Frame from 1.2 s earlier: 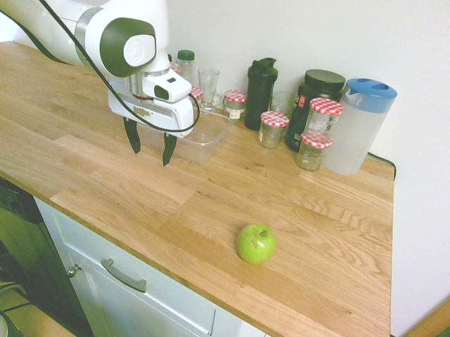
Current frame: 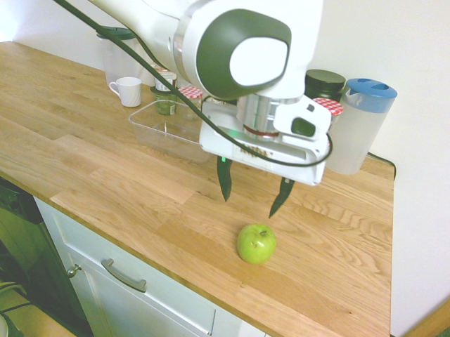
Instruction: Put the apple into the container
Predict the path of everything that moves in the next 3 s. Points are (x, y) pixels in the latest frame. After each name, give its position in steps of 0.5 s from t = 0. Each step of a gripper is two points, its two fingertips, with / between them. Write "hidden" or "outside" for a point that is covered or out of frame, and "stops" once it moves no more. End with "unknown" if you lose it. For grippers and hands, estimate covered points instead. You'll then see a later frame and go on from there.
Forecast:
green apple: (256, 244) (256, 244) (258, 243) (257, 232) (228, 135) (169, 118) (164, 123)
robot gripper: (226, 201)/(269, 218) (236, 237)/(279, 257) (236, 244)/(277, 263) (238, 235)/(273, 250) (211, 141)/(244, 151) (157, 122)/(183, 130) (152, 126)/(177, 135)

